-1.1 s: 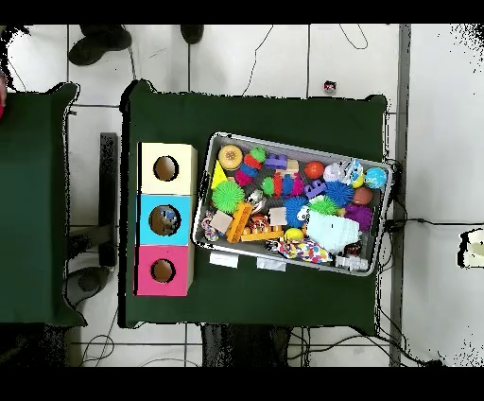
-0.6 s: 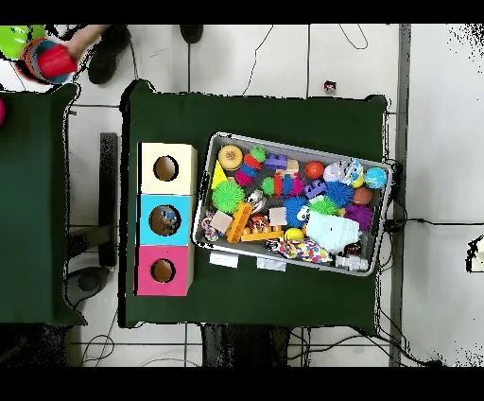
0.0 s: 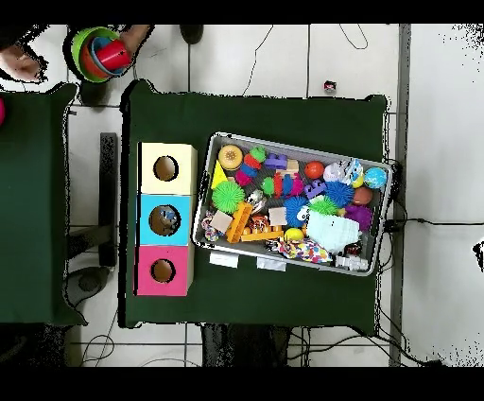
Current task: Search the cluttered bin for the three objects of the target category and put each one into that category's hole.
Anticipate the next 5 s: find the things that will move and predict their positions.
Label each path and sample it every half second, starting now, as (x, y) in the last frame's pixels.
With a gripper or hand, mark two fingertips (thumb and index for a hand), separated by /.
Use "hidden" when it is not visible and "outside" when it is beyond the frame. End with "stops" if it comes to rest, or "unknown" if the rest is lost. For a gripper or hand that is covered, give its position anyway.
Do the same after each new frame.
red cup: (113, 55) (65, 82) (45, 107) (30, 110) (25, 100) (24, 102) (27, 104) (28, 103) (26, 91) (26, 87) (24, 80)
blue bowl: (108, 56) (60, 82) (41, 109) (26, 112) (21, 101) (21, 104) (23, 105) (25, 105) (23, 95) (22, 91) (20, 85)
orange bowl: (101, 58) (54, 85) (37, 113) (23, 117) (20, 109) (20, 111) (21, 112) (22, 112) (21, 102) (21, 100) (19, 94)
green bowl: (98, 54) (50, 83) (31, 110) (18, 116) (14, 107) (14, 110) (16, 111) (16, 110) (16, 100) (16, 100) (13, 95)
pink bowl: (1, 111) (1, 111) (1, 111) hidden hidden hidden hidden hidden (7, 103) (9, 98) (8, 96)
hand on the right: (119, 44)/(123, 61) (74, 74)/(78, 92) (54, 96)/(60, 113) (37, 98)/(47, 117) (32, 89)/(41, 117) (32, 91)/(41, 120) (35, 92)/(43, 117) (36, 91)/(44, 115) (36, 80)/(42, 112) (35, 76)/(41, 113) (34, 73)/(35, 114)
gripper: outside outside outside outside outside outside (482, 231)/(482, 231) (453, 223)/(453, 223) (433, 233)/(433, 233) (418, 240)/(418, 240) (410, 236)/(410, 236)

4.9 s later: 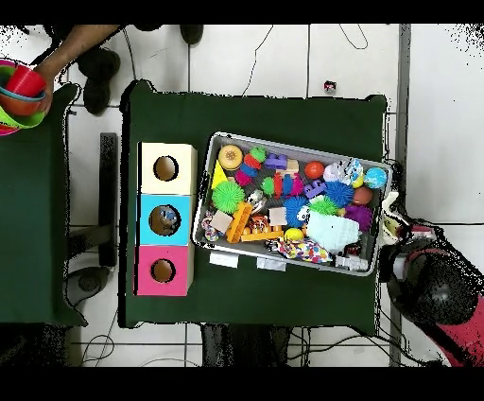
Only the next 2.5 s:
red cup: (26, 82) (19, 73) hidden hidden hidden hidden
blue bowl: (22, 87) (18, 68) (32, 26) hidden hidden hidden
orange bowl: (20, 96) (17, 76) (30, 33) hidden hidden hidden
green bowl: (15, 97) (11, 77) (24, 36) hidden hidden hidden
pink bowl: (9, 98) (8, 82) (20, 39) hidden hidden hidden
hand on the right: (35, 73)/(40, 112) (34, 62)/(24, 108) (44, 26)/(36, 58) outside outside outside
gripper: (413, 236)/(413, 236) (403, 240)/(403, 240) (411, 245)/(411, 245) (435, 245)/(435, 245) (457, 258)/(457, 258) (464, 263)/(464, 263)

